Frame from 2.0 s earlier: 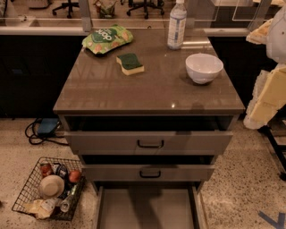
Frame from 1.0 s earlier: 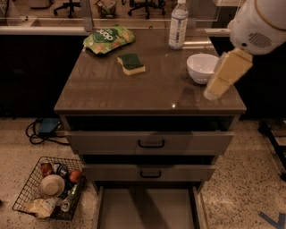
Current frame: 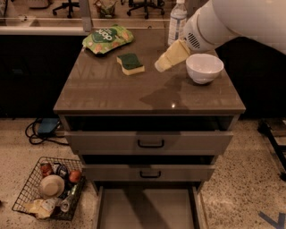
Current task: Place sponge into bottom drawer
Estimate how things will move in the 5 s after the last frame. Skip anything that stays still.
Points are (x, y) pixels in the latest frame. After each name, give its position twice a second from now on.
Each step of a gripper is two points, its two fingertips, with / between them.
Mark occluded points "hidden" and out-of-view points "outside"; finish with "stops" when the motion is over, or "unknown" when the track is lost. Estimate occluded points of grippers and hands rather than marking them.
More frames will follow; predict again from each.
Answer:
robot gripper with yellow fingers: (158, 68)/(189, 28) (156, 67)/(187, 29) (147, 70)/(178, 37) (134, 70)/(164, 45) (123, 68)/(153, 47) (117, 69)/(145, 49) (113, 73)/(140, 52) (112, 75)/(138, 55) (115, 74)/(138, 56) (118, 71)/(137, 57) (120, 69)/(136, 57)

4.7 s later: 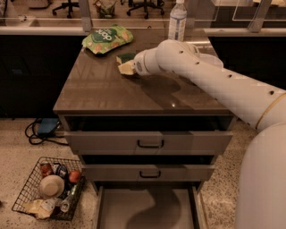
green and yellow sponge: (130, 63) (130, 62) (129, 59) (135, 53) (147, 55) (164, 67) (184, 93) (202, 117) (215, 137) (227, 162) (229, 187)
robot gripper with yellow fingers: (120, 70)/(136, 57) (120, 69)/(136, 57) (122, 66)/(136, 54) (130, 63)/(144, 48) (144, 67)/(158, 49) (162, 79)/(177, 59) (182, 105)/(198, 85) (200, 131)/(215, 109) (214, 152)/(225, 128) (228, 178)/(235, 152) (229, 203)/(236, 177)

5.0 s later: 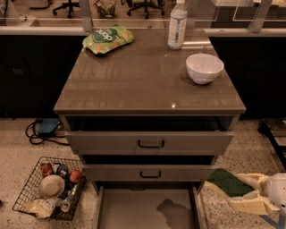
green and yellow sponge: (229, 187) (218, 187) (198, 196) (176, 208) (158, 216) (153, 213) (147, 209) (135, 206) (130, 207) (128, 210) (130, 215)
robot gripper with yellow fingers: (229, 203)/(236, 177) (218, 203)/(225, 177) (198, 211)/(205, 187) (177, 222)/(182, 199) (159, 227)/(164, 208) (154, 226)/(159, 205) (148, 222)/(153, 202) (137, 217)/(142, 199) (131, 218)/(136, 200) (130, 221)/(135, 203) (131, 225)/(137, 208)

